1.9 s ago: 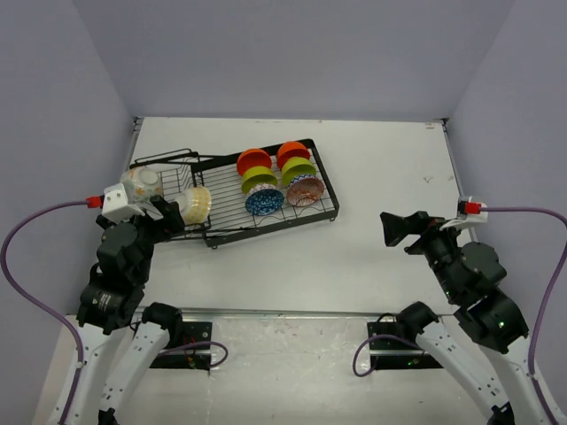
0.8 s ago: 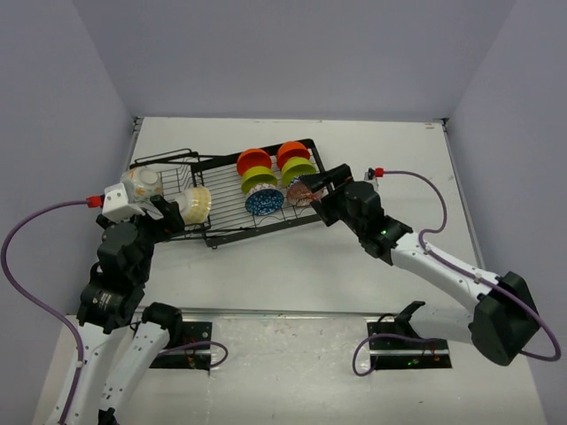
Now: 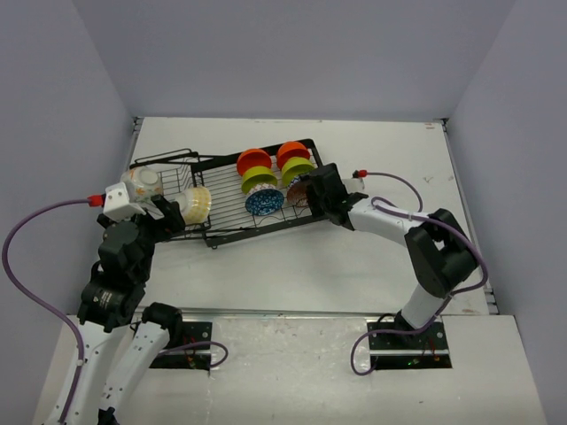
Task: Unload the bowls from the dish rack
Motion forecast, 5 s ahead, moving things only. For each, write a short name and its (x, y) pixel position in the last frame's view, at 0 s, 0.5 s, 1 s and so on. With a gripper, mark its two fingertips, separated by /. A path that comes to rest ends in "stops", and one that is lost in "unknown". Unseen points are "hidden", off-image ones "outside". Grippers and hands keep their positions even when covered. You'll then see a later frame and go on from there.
red patterned bowl: (305, 190) (305, 190) (305, 190) (305, 190) (306, 191) (306, 187) (315, 166) (345, 127) (370, 145) (376, 154) (373, 154)
robot's right gripper: (301, 176)/(309, 199) (299, 174)/(304, 191) (299, 175)/(302, 188) (301, 176)/(302, 181) (303, 178)/(303, 178) (305, 181)/(305, 181) (299, 168)/(299, 168) (338, 110)/(339, 111) (359, 146)/(359, 146) (363, 162)/(364, 162) (358, 166)/(366, 164)

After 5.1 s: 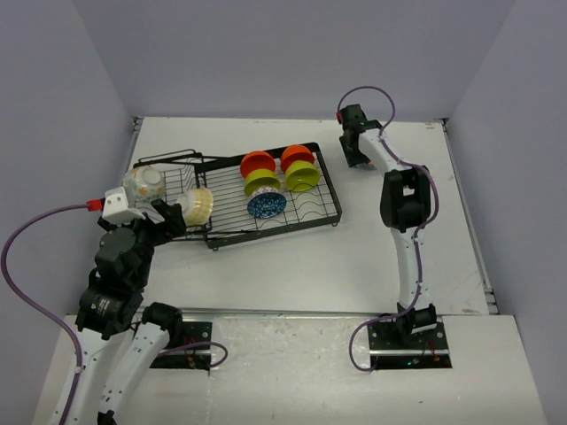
blue patterned bowl: (267, 203) (267, 203) (267, 203) (267, 203) (267, 203) (267, 203) (267, 203) (269, 198) (270, 185) (296, 155) (366, 96)
robot's right gripper: (358, 166)/(366, 163) (334, 147)/(357, 143) (285, 191)/(299, 204) (260, 201)/(265, 218) (258, 188)/(261, 204) (261, 187)/(263, 196) (264, 188)/(264, 189) (265, 190)/(265, 190) (263, 175)/(264, 176) (289, 150)/(289, 150) (346, 96)/(347, 96)

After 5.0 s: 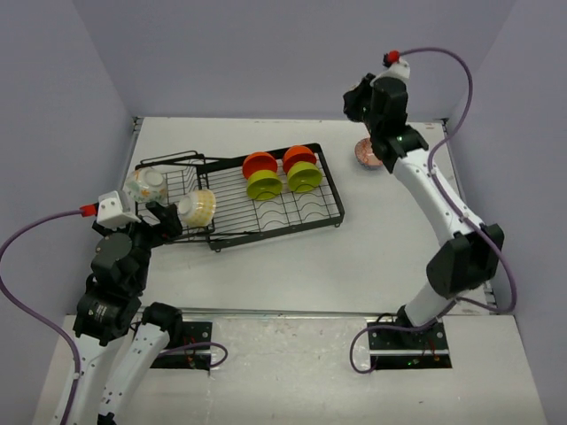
blue patterned bowl: (366, 96) (372, 126) (376, 145) (376, 150) (376, 151) (376, 151) (376, 151) hidden (376, 151) stops
robot's right gripper: (346, 95)/(347, 96) (351, 130)/(352, 130) (359, 150)/(360, 149) (363, 153)/(364, 153) (363, 157)/(365, 156) (360, 156)/(370, 152) (329, 158)/(356, 152) (315, 161)/(330, 175) (313, 165)/(314, 189) (310, 157)/(309, 177) (304, 163)/(304, 171)

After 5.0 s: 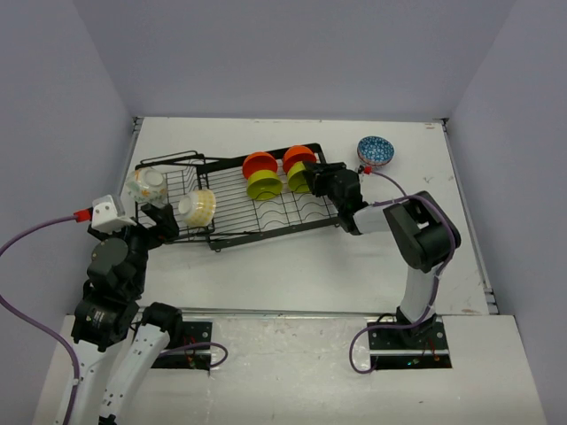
lime green bowl: (304, 177) (304, 177) (302, 173) (307, 160) (367, 139) (416, 129) (419, 164) (421, 186) stops
robot's right gripper: (304, 163)/(304, 171) (302, 165)/(302, 167) (302, 163)/(302, 164) (299, 155)/(299, 156) (350, 139)/(350, 140) (412, 120)/(413, 120) (404, 182)/(405, 182) (403, 185)/(411, 186) (373, 168)/(395, 168) (288, 180)/(315, 189) (263, 181)/(273, 204)

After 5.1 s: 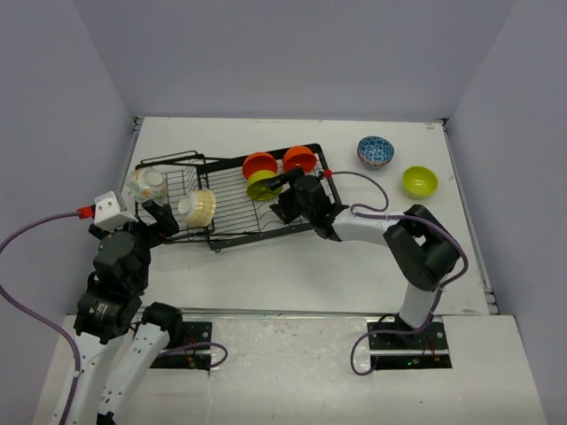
lime green bowl: (264, 185) (264, 185) (264, 185) (264, 185) (264, 185) (266, 185) (260, 169) (302, 151) (408, 128) (431, 168) (424, 179)
robot's right gripper: (262, 182)/(271, 205) (258, 166)/(262, 189) (260, 173)/(263, 191) (263, 173)/(265, 187) (265, 173)/(266, 179) (265, 174)/(265, 175) (260, 159)/(260, 160) (295, 140)/(296, 140) (402, 120)/(403, 120) (416, 161)/(417, 162) (410, 173)/(410, 173)

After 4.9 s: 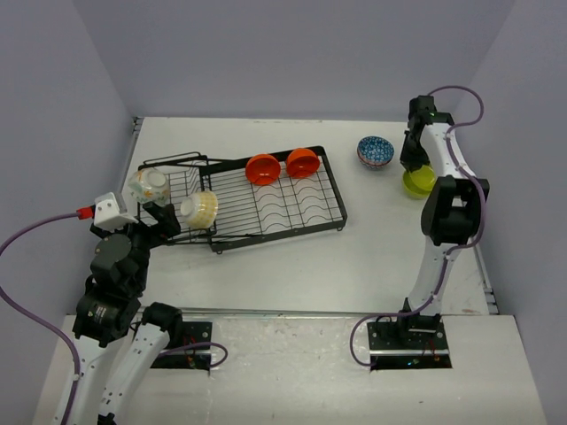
orange bowl: (302, 163) (302, 163) (302, 163) (302, 163) (302, 163) (302, 163) (301, 161) (301, 160) (297, 156) (306, 130) (336, 130)
robot's right gripper: (411, 171)/(412, 171) (407, 180)/(410, 181) (402, 177)/(413, 177) (337, 158)/(351, 164) (299, 166)/(304, 186) (304, 148)/(305, 168) (302, 152)/(302, 155) (301, 150)/(301, 150) (297, 146)/(297, 146) (303, 129)/(303, 129) (320, 137)/(320, 137)

